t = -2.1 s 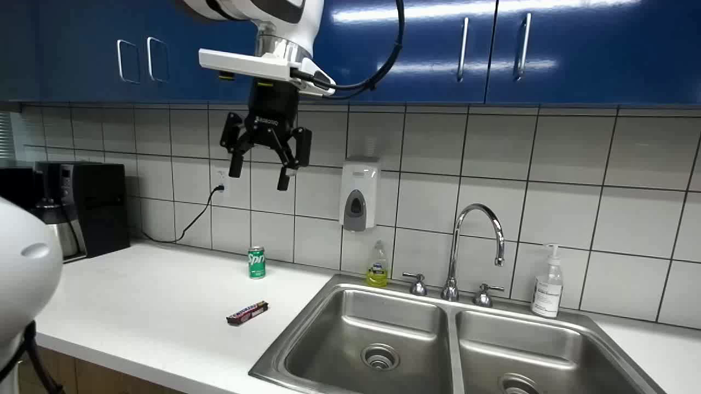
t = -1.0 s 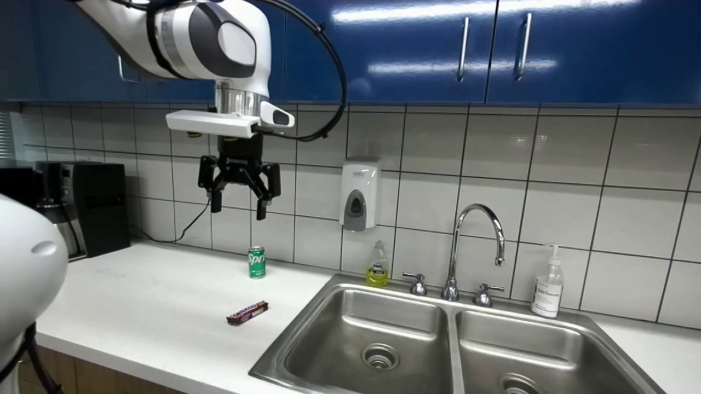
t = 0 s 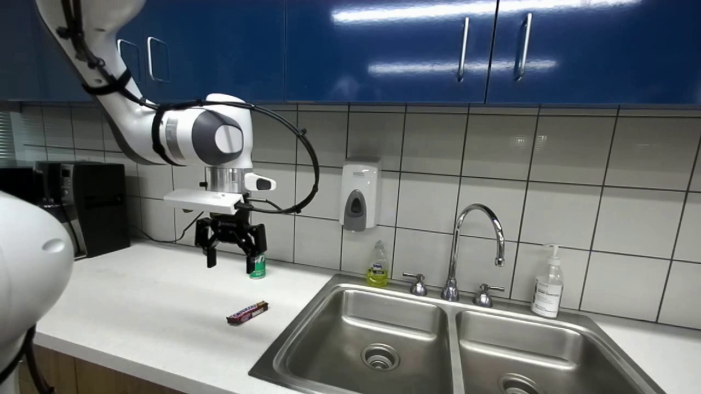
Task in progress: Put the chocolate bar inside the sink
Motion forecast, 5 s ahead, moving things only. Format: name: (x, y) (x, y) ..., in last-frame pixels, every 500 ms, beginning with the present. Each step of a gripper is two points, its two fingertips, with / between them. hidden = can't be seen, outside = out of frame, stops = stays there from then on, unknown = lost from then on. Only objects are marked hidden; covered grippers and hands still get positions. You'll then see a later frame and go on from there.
gripper: (250, 271)/(213, 267) (251, 280)/(217, 276) (254, 289)/(222, 284) (252, 301)/(221, 297) (251, 303)/(222, 298) (253, 305)/(223, 299) (259, 316)/(230, 309) (249, 312)/(219, 306) (250, 312)/(220, 306) (253, 311)/(224, 304) (257, 311)/(229, 304)

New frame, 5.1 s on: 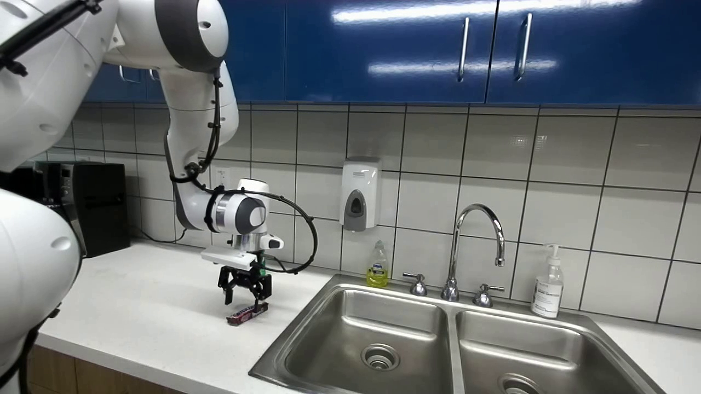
purple wrapped chocolate bar: (248, 313) (248, 313) (247, 313) (244, 313) (243, 310) (239, 302) (241, 291) (253, 291) (280, 300) (310, 310) (325, 320)
gripper: (257, 311)/(229, 304) (258, 314)/(230, 307) (253, 317)/(236, 313) (248, 316)/(240, 315) (247, 314)/(239, 312) (244, 305)/(236, 304) (245, 295)/(238, 294) (255, 294)/(248, 292) (287, 302)/(280, 300) (317, 316)/(311, 312) (330, 332)/(325, 327)

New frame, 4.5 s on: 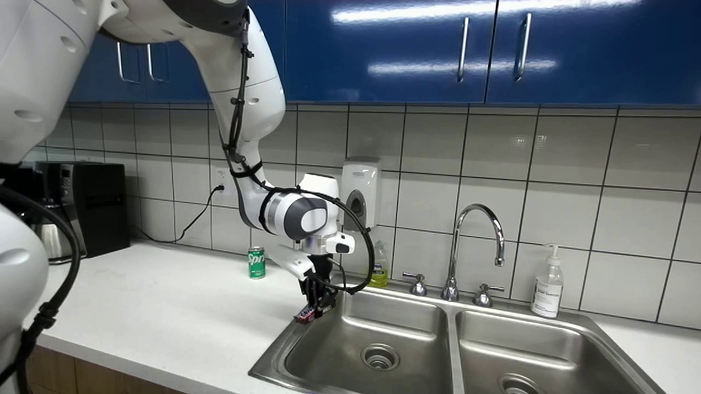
purple wrapped chocolate bar: (312, 311) (326, 321) (340, 331) (349, 342) (352, 354) (351, 361) stops
gripper: (318, 317)/(312, 313) (331, 333)/(326, 328) (345, 338)/(339, 333) (354, 346)/(349, 341) (356, 360)/(351, 355) (354, 368)/(349, 362) (354, 370)/(348, 364) (361, 369)/(345, 354) (361, 360)/(342, 343) (365, 348)/(346, 332) (368, 339)/(349, 323)

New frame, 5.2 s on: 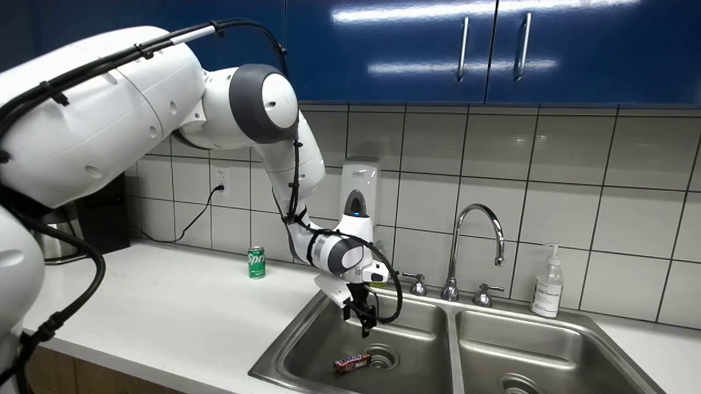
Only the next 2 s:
gripper: (366, 336)/(347, 321) (359, 326)/(340, 312) (345, 322)/(325, 308) (315, 312)/(290, 300) (272, 308)/(241, 298)

